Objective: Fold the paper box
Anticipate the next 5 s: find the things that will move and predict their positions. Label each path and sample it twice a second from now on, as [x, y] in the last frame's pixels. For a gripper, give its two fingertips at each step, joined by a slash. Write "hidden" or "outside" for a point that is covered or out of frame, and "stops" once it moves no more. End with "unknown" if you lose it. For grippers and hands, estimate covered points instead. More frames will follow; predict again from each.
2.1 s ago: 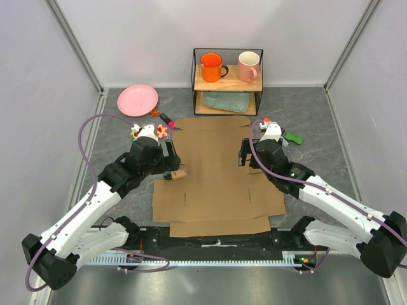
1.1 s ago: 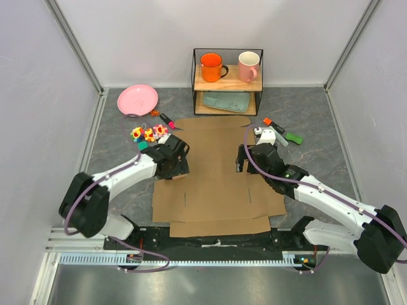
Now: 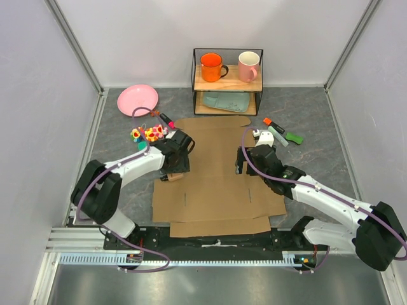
flat brown cardboard box blank: [216, 179] [216, 179] [218, 180] [218, 180] [226, 178] [234, 173] [236, 170] [229, 177] stops
small tan bottle with black cap: [172, 177] [140, 176] [147, 181] hidden hidden hidden [147, 180] [147, 180] hidden [147, 180] [147, 180]
black highlighter with orange cap: [274, 125] [274, 125] [274, 125] [274, 125] [274, 125] [282, 125] [292, 125] stops
pale mint marker: [278, 136] [278, 136] [278, 136] [278, 136] [278, 136] hidden hidden hidden hidden [290, 139] [290, 139]
bright green stubby piece: [294, 138] [294, 138] [294, 138] [294, 138] [294, 138] [297, 138] [302, 139] stops
robot's left gripper: [168, 172]/[183, 170] [134, 174]/[147, 166] [135, 179]/[152, 167] [150, 209]/[166, 196] [168, 197]/[168, 197] [185, 159]/[185, 159] [179, 148]/[179, 148] [147, 150]/[167, 144] [168, 201]/[181, 186] [166, 219]/[176, 202] [179, 208]/[184, 198]
robot's right gripper: [237, 162]/[257, 161] [237, 162]/[257, 161] [239, 161]/[259, 160] [239, 166]/[259, 165] [240, 166]/[260, 165] [244, 148]/[264, 147] [246, 153]/[267, 151] [247, 159]/[268, 157] [244, 162]/[264, 160] [241, 165]/[261, 163] [242, 165]/[262, 164]

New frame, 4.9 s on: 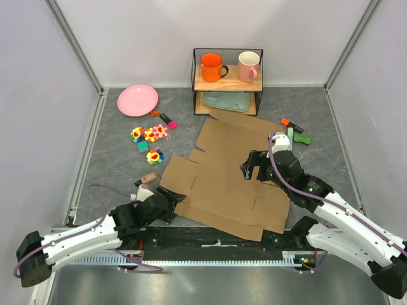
flat brown cardboard box blank: [229, 177] [231, 174] [238, 167] [235, 147] [261, 127] [283, 159] [254, 173] [246, 181] [244, 185] [244, 185] [249, 182]
robot's left gripper: [178, 210]/[184, 197] [180, 203]/[180, 203] [194, 162]/[194, 162] [178, 122]/[178, 122] [241, 98]/[241, 98] [231, 111]/[231, 111] [199, 137]/[199, 137] [172, 138]/[190, 132] [178, 192]/[190, 180] [187, 198]/[195, 185] [195, 191]/[197, 188]
robot's right gripper: [242, 166]/[262, 164] [242, 165]/[262, 164] [246, 144]/[266, 142] [256, 136]/[277, 134] [281, 126]/[303, 125] [298, 125]/[321, 125] [280, 139]/[303, 137] [272, 144]/[294, 142] [257, 148]/[278, 146] [248, 159]/[268, 157] [245, 160]/[265, 158]

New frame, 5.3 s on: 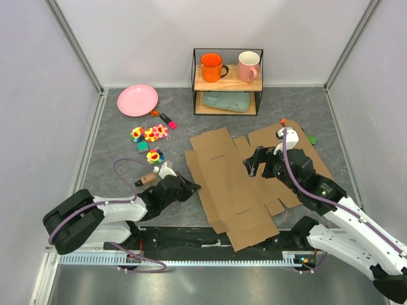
flat brown cardboard box blank: [252, 180] [244, 156] [246, 119] [246, 141] [245, 163] [242, 174] [238, 175] [238, 175] [238, 175] [238, 175] [236, 165]
robot's left gripper: [200, 186]/[200, 186] [198, 149]/[198, 149] [211, 113]/[211, 113] [204, 134]/[204, 134] [217, 126]/[217, 126] [197, 123]/[205, 125] [169, 158]/[183, 150] [178, 206]/[190, 191] [178, 198]/[182, 186] [184, 193]/[186, 187] [189, 181]/[189, 181]
robot's right gripper: [245, 160]/[265, 158] [251, 147]/[272, 145] [280, 126]/[304, 124] [327, 130]/[349, 125] [308, 140]/[329, 134] [279, 145]/[300, 138] [263, 148]/[283, 143] [252, 150]/[270, 145] [255, 149]/[274, 144] [256, 150]/[275, 145] [260, 150]/[280, 146]

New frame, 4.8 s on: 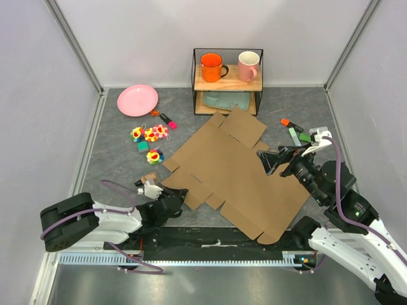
flat brown cardboard box blank: [238, 175] [234, 154] [193, 122] [230, 148] [235, 191] [231, 204] [223, 196] [217, 186] [214, 185] [212, 186] [204, 182]
robot's left gripper: [186, 189]/[186, 189] [191, 144]/[191, 144] [198, 106]/[198, 106] [200, 128]/[200, 128] [203, 154]/[203, 154] [202, 152]/[202, 152] [191, 151]/[191, 151] [189, 140]/[189, 140] [187, 139]/[187, 139] [188, 143]/[188, 143] [178, 123]/[193, 131]
robot's right gripper: [258, 150]/[277, 146] [270, 141]/[292, 137] [288, 131]/[311, 127] [295, 131]/[318, 127] [290, 136]/[311, 130] [246, 151]/[266, 150] [228, 139]/[250, 135] [223, 127]/[242, 119] [223, 129]/[239, 122] [224, 129]/[227, 127] [228, 133]/[228, 133]

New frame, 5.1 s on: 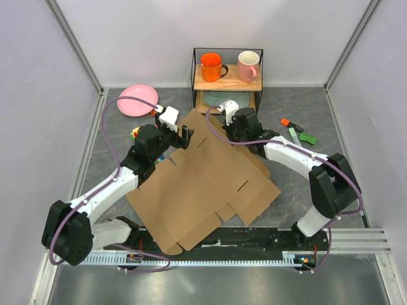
flat brown cardboard box blank: [203, 182] [213, 189] [216, 198] [215, 189] [215, 187] [214, 189] [213, 193] [214, 195] [213, 206] [212, 205] [211, 201]
robot's left gripper: [177, 122]/[193, 130] [176, 126]/[193, 133] [171, 132]/[190, 136] [175, 128]/[194, 134] [176, 117]/[193, 123] [187, 117]/[201, 125] [197, 116]/[205, 122] [206, 129]/[206, 129] [213, 145]/[213, 145] [219, 150]/[219, 150] [212, 149]/[223, 153]
robot's right gripper: [228, 133]/[228, 133] [224, 132]/[224, 132] [235, 145]/[235, 145] [232, 130]/[232, 130] [231, 132]/[231, 132] [229, 136]/[229, 136] [227, 138]/[227, 138] [229, 139]/[229, 139] [233, 148]/[233, 148] stops

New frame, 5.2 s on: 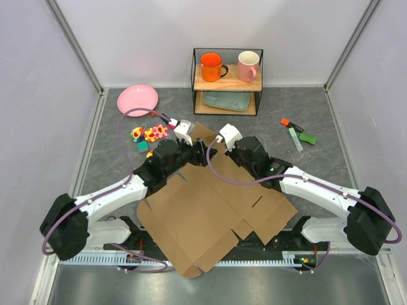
flat brown cardboard box blank: [211, 200] [209, 200] [209, 202] [217, 202] [223, 200] [228, 198] [236, 197] [234, 198] [229, 199] [224, 195] [223, 183]
robot's left gripper: [204, 145]/[216, 149] [176, 167]/[191, 167] [175, 174]/[188, 171] [182, 174]/[186, 173] [185, 177]/[190, 176] [188, 176]/[195, 175] [194, 180]/[195, 180] [198, 181]/[198, 181] [195, 180]/[195, 180] [189, 178]/[189, 178] [181, 181]/[192, 180]
robot's right gripper: [235, 147]/[235, 147] [231, 148]/[231, 148] [229, 149]/[229, 149] [231, 147]/[231, 147] [232, 143]/[232, 143] [236, 141]/[236, 141] [236, 141]/[236, 141] [236, 140]/[236, 140] [238, 140]/[238, 140] [239, 138]/[239, 138] [244, 134]/[244, 134]

